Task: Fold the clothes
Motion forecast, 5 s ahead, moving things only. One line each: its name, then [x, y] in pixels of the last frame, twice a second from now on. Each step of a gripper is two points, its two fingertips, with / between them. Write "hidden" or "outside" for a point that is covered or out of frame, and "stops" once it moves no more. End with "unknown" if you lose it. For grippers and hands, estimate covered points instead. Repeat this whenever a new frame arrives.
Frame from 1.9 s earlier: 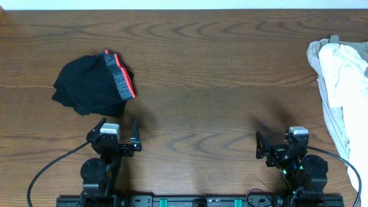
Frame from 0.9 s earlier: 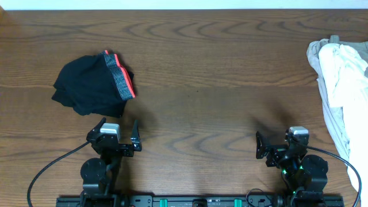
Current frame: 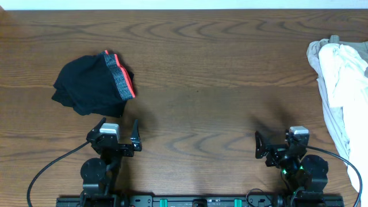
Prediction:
white t-shirt: [353, 103] [353, 103] [353, 103] [353, 103] [353, 103] [353, 103] [340, 105] [323, 107] [306, 109] [263, 112] [253, 110]
robot's left gripper: [106, 119]/[136, 121] [114, 119]/[141, 120] [108, 97]/[138, 95] [114, 92]/[143, 89] [114, 93]/[144, 90] [114, 93]/[144, 91] [114, 93]/[144, 91] [105, 90]/[136, 87] [81, 88]/[118, 83] [75, 91]/[112, 85] [107, 90]/[139, 89]
robot's right gripper: [257, 132]/[283, 131] [253, 125]/[275, 120] [259, 99]/[284, 106] [290, 68]/[317, 80] [337, 74]/[353, 87] [335, 86]/[343, 93] [334, 78]/[334, 78] [291, 48]/[291, 48] [208, 65]/[208, 65] [159, 105]/[163, 101] [205, 64]/[227, 61]

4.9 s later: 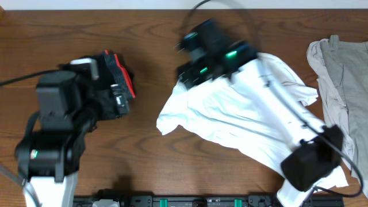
white t-shirt: [253, 110] [253, 110] [253, 110] [245, 111] [227, 111] [220, 112] [227, 107] [231, 104] [231, 103] [233, 97] [237, 87]
robot's left gripper: [94, 90]/[128, 88] [158, 98]/[180, 104] [174, 107]/[191, 114] [174, 110]/[174, 110] [147, 101]/[148, 101] [137, 100]/[151, 103] [137, 100]/[152, 102] [136, 98]/[154, 101] [136, 94]/[156, 97] [138, 91]/[158, 94] [139, 84]/[161, 86]
robot's right gripper: [185, 74]/[205, 67] [249, 60]/[273, 67] [254, 62]/[279, 70] [255, 63]/[278, 70] [261, 70]/[277, 74] [244, 105]/[245, 105] [248, 80]/[248, 80] [261, 51]/[268, 53] [260, 93]/[261, 93] [252, 97]/[252, 97] [265, 63]/[266, 64]

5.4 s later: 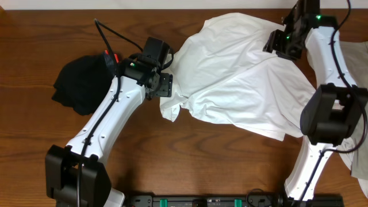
white t-shirt: [241, 79] [241, 79] [239, 80] [229, 83] [219, 85] [217, 74] [215, 69] stops
robot's left gripper: [145, 86]/[167, 88] [161, 96]/[181, 98] [170, 106]/[171, 106] [140, 97]/[141, 97] [137, 97]/[138, 97] [137, 98]/[138, 98] [136, 99]/[139, 99] [136, 99]/[139, 99] [136, 98]/[139, 98] [135, 99]/[139, 99] [131, 95]/[136, 95]
robot's right gripper: [264, 51]/[277, 57] [252, 62]/[266, 67] [248, 59]/[263, 62] [254, 78]/[267, 80] [243, 115]/[243, 115] [255, 78]/[259, 79] [258, 84]/[268, 88] [247, 118]/[255, 120] [251, 110]/[262, 114] [262, 116]/[262, 116] [297, 96]/[297, 97]

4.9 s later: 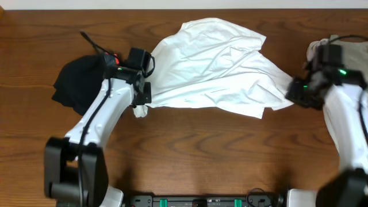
white t-shirt: [213, 70] [213, 70] [213, 70] [213, 71] [214, 74] [224, 76] [221, 76] stops
robot's left gripper: [133, 98]/[137, 98] [130, 92]/[137, 92] [127, 92]/[139, 91] [126, 93]/[139, 92] [132, 95]/[146, 94] [154, 103]/[167, 103] [168, 101]/[180, 103] [167, 105]/[174, 106] [161, 106]/[173, 109] [167, 112]/[167, 112] [159, 103]/[165, 104]
robot's right gripper: [292, 98]/[292, 98] [265, 110]/[274, 113] [254, 112]/[262, 116] [256, 115]/[256, 115] [285, 117]/[285, 117] [297, 119]/[297, 119] [296, 116]/[296, 116] stops

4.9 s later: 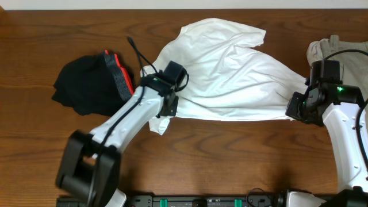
white t-shirt: [220, 76] [220, 76] [220, 76] [220, 76] [219, 78] [216, 86] [213, 90] [212, 89] [211, 85] [210, 80] [209, 79]
robot's left gripper: [159, 108]/[161, 108] [169, 106]/[181, 109] [169, 109]/[178, 111] [166, 115]/[167, 115] [130, 108]/[131, 108] [107, 118]/[108, 118] [103, 116]/[104, 116] [103, 116]/[104, 116] [106, 113]/[108, 113] [106, 112]/[110, 112] [118, 106]/[124, 106]
robot's right gripper: [296, 114]/[296, 114] [296, 113]/[296, 113] [296, 113]/[296, 113] [296, 113]/[296, 113] [297, 115]/[297, 115] [293, 132]/[295, 134] [289, 113]/[290, 114] [281, 98]/[281, 98] [276, 65]/[276, 65] [284, 65]/[290, 69] [289, 74]/[298, 77]

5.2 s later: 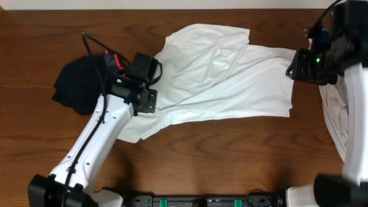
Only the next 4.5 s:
white t-shirt: [209, 79] [209, 79] [210, 79] [214, 82] [219, 86] stops
robot's left gripper: [137, 101]/[144, 102] [142, 100]/[150, 101] stops
robot's right gripper: [286, 74]/[299, 77] [268, 109]/[283, 113] [274, 118]/[287, 128] [275, 120]/[275, 120] [287, 122]/[300, 130] [289, 136]/[299, 142] [289, 143]/[291, 144] [290, 134]/[293, 137] [292, 133]/[301, 141] [294, 135]/[301, 142]

